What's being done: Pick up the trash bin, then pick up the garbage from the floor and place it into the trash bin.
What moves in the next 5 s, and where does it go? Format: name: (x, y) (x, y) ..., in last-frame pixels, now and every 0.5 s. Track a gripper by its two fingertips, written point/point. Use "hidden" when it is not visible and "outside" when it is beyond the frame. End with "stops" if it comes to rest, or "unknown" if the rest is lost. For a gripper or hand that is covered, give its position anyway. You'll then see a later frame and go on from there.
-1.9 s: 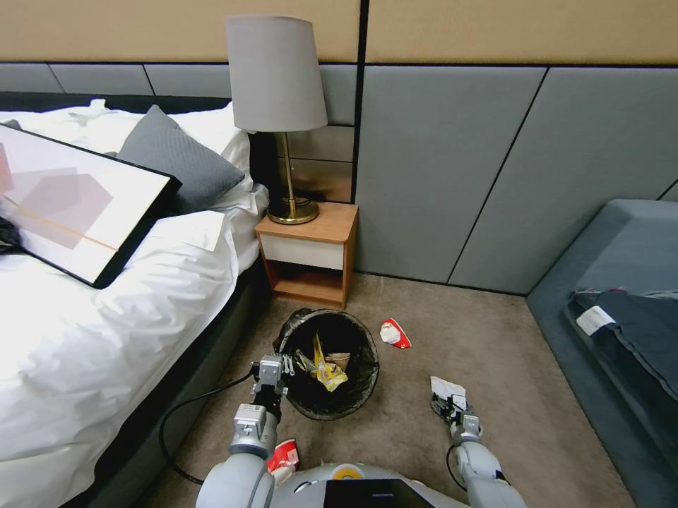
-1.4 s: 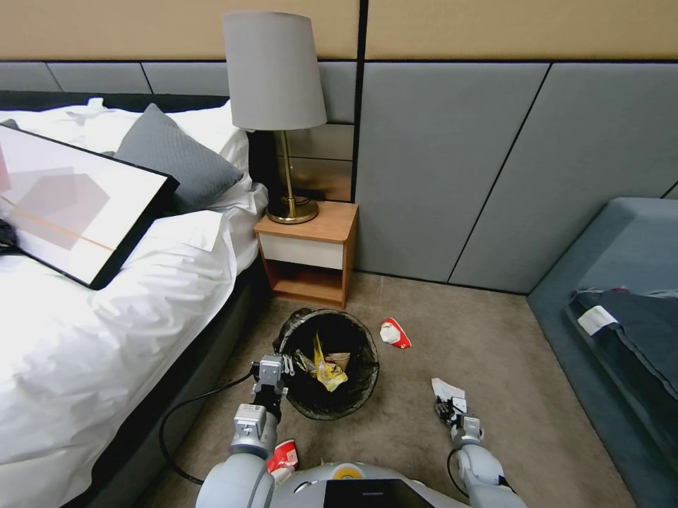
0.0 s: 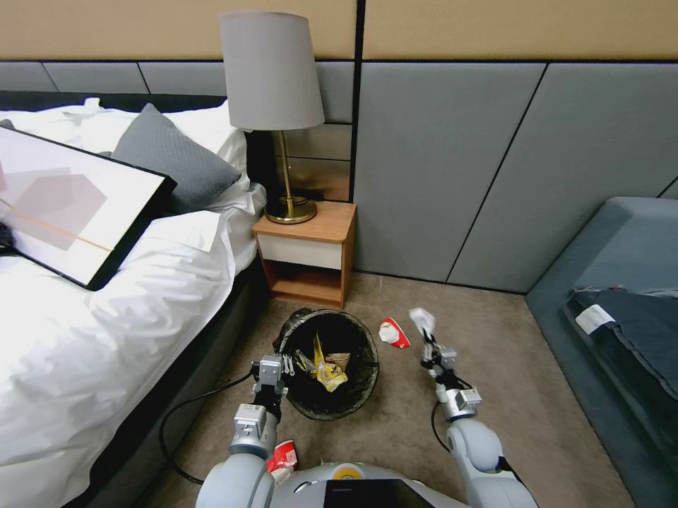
black-lined trash bin: (328, 364) (328, 364) (328, 364) (327, 364) (327, 363) (326, 363) (328, 364) (329, 364) (329, 364) (339, 372) (354, 385)
white paper tissue: (423, 322) (392, 332) (361, 341) (331, 351) (334, 350) (326, 358) (322, 365) (324, 365) (324, 365) (334, 371) (351, 382)
robot's left gripper: (288, 339)/(288, 339) (288, 339)/(288, 339) (288, 339)/(288, 339) (288, 339)/(288, 339) (288, 339)/(288, 339) (288, 339)/(288, 339) (287, 339)/(288, 339) (288, 339)/(288, 339) (288, 339)/(288, 339) (300, 342)/(300, 342) (314, 349)/(314, 349)
robot's right gripper: (433, 343)/(432, 343) (354, 338)/(353, 338) (334, 366)/(334, 367) (337, 358)/(336, 358) (344, 349)/(331, 364) (353, 345)/(328, 373) (353, 343)/(329, 372) (368, 319)/(335, 348) (438, 282)/(391, 298) (477, 282)/(428, 290) (470, 285)/(424, 291)

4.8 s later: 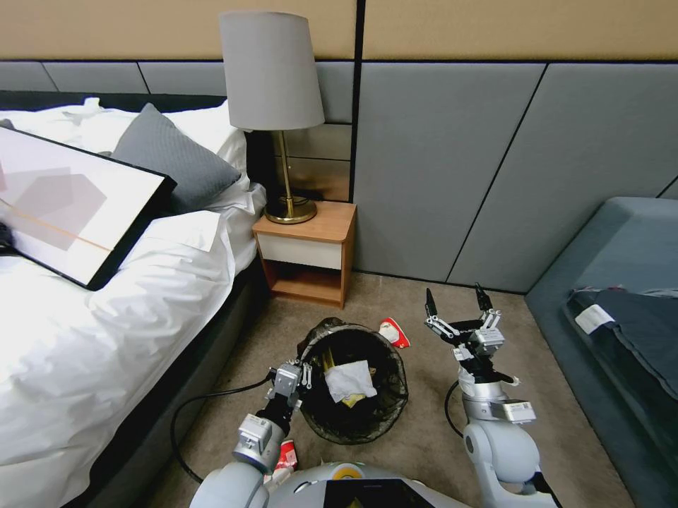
robot's left gripper: (312, 346)/(313, 346) (314, 351)/(315, 351) (307, 348)/(308, 348) (301, 345)/(302, 345) (299, 344)/(299, 344) (299, 344)/(300, 344) (300, 344)/(300, 345) (300, 345)/(300, 345) (299, 347)/(300, 347) stops
robot's right gripper: (473, 285)/(427, 291) (462, 283)/(418, 290) (441, 287)/(405, 293) (425, 292)/(395, 298) (407, 304)/(383, 310) (400, 320)/(378, 327) (403, 327)/(381, 334) (404, 328)/(382, 333) (405, 330)/(384, 333) (402, 338)/(383, 339) (396, 338)/(389, 338)

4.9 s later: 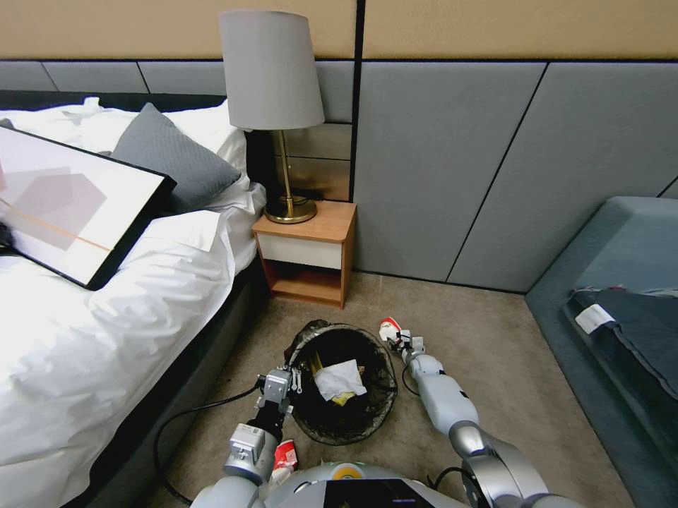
crushed red and white paper cup: (393, 332) (395, 332) (396, 327) (398, 295) (378, 284) (345, 339) (341, 363) (343, 359) (339, 357) stops
robot's right gripper: (397, 339)/(388, 339) (393, 337)/(393, 337) (394, 334)/(394, 334) (395, 303)/(395, 303) (368, 297)/(368, 297) (344, 360)/(344, 360) (343, 382)/(343, 383) (345, 373)/(341, 379) (351, 366)/(336, 390) (356, 363)/(335, 398) (413, 301)/(371, 323)

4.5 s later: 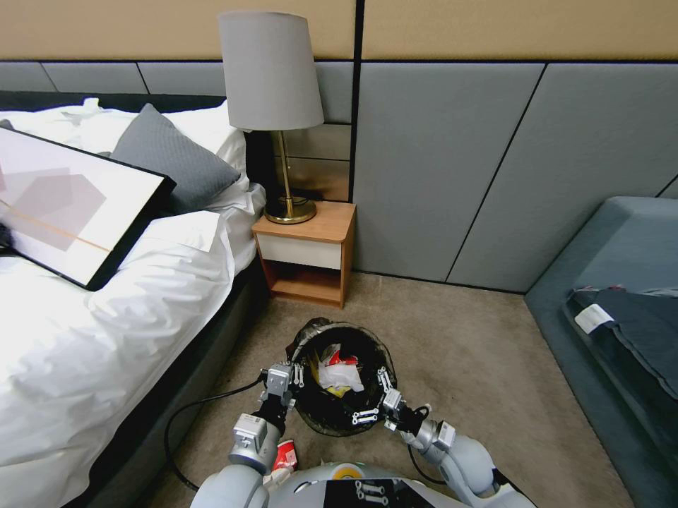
plastic bottle with green label: hidden hidden hidden hidden hidden hidden (401, 379) (417, 387) (432, 395) (442, 400) (442, 400)
robot's right gripper: (356, 363)/(335, 398) (413, 301)/(371, 323) (474, 331)/(430, 335) (471, 332)/(428, 336) (472, 328)/(428, 333) (471, 325)/(428, 330) (465, 322)/(423, 327) (466, 320)/(424, 324) (470, 319)/(428, 324) (460, 325)/(425, 333) (448, 352)/(423, 365)

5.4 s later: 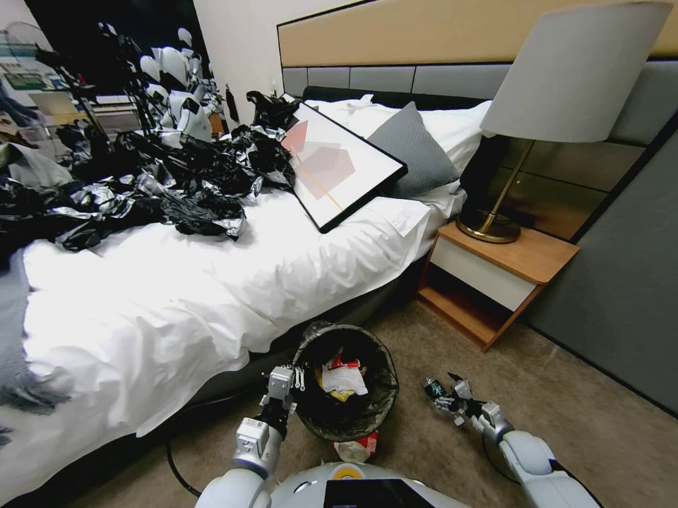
plastic bottle with green label: (442, 400) (440, 401) (439, 401) (439, 401) (437, 393) (423, 351) (384, 344) (354, 370) (350, 375) (350, 370) (344, 378)
robot's right gripper: (448, 376)/(426, 391) (445, 395)/(425, 411) (447, 396)/(426, 409) (443, 395)/(429, 403) (439, 397)/(433, 401) (423, 338)/(416, 342) (379, 327)/(371, 336) (348, 373)/(342, 385) (351, 369)/(344, 378) (354, 362)/(344, 375) (363, 353)/(340, 381)

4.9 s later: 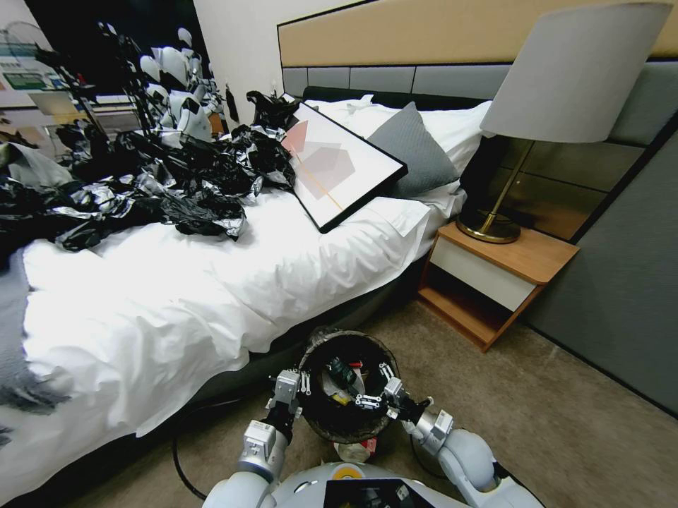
plastic bottle with green label: (345, 378) (337, 378) stops
robot's right gripper: (362, 356)/(341, 381) (370, 337)/(341, 364) (439, 290)/(394, 304) (464, 306)/(420, 315) (458, 316)/(416, 323) (456, 315)/(415, 323) (459, 311)/(417, 319) (458, 309)/(416, 317) stops

